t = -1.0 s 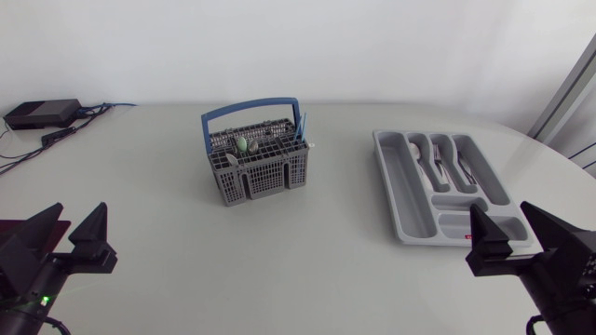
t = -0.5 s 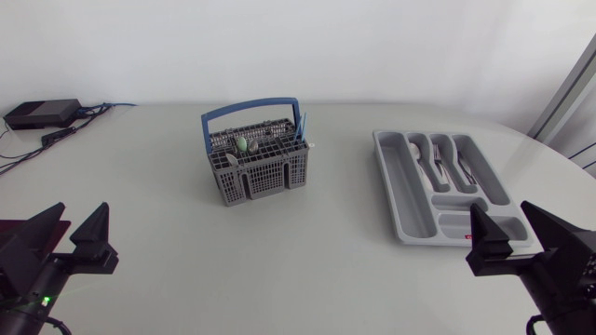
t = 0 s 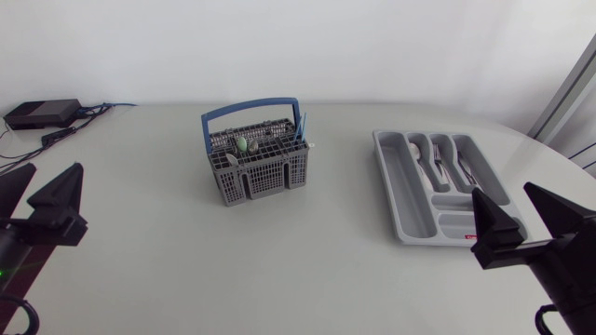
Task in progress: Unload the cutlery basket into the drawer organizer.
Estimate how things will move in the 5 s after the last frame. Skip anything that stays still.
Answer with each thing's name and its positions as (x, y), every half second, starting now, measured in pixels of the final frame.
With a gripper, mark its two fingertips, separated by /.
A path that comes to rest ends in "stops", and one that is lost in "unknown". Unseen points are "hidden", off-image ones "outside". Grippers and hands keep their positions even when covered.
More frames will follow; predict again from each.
gray cutlery basket with blue handle: (258, 157) (258, 157) (258, 157) (259, 161) (262, 171) (265, 181) (272, 192) stops
blue chopstick: (302, 143) (302, 143) (302, 143) (304, 148) (308, 160) (314, 174) (325, 191) stops
robot's left gripper: (43, 170)/(101, 171) (109, 147)/(153, 148) (165, 134)/(202, 143) (199, 132)/(225, 140) (211, 143)/(220, 145) (218, 158)/(226, 162) (223, 167)/(235, 173) (211, 165)/(240, 182) (195, 148)/(227, 175) (254, 198)/(273, 236) (272, 195)/(291, 230)
robot's right gripper: (470, 189)/(524, 185) (443, 172)/(495, 165) (416, 184)/(462, 173) (412, 188)/(455, 169) (410, 188)/(454, 169) (360, 181)/(395, 161) (342, 201)/(371, 179) (339, 184)/(365, 167) (335, 179)/(350, 172) (332, 184)/(343, 179) (330, 185)/(337, 182)

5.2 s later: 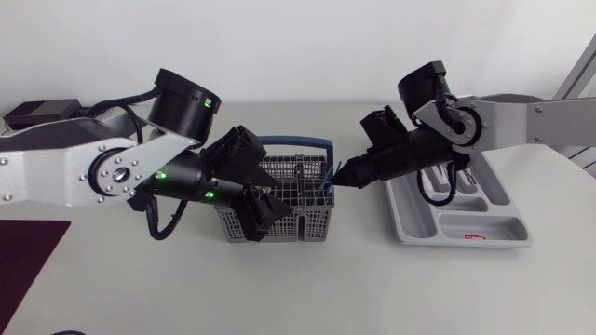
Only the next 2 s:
blue chopstick: (328, 193) (329, 187) (351, 162) (398, 156) (429, 175)
robot's right gripper: (331, 183)/(335, 182) (331, 173)/(332, 173) (350, 149)/(351, 149) (425, 120)/(426, 120) (438, 169)/(439, 169)

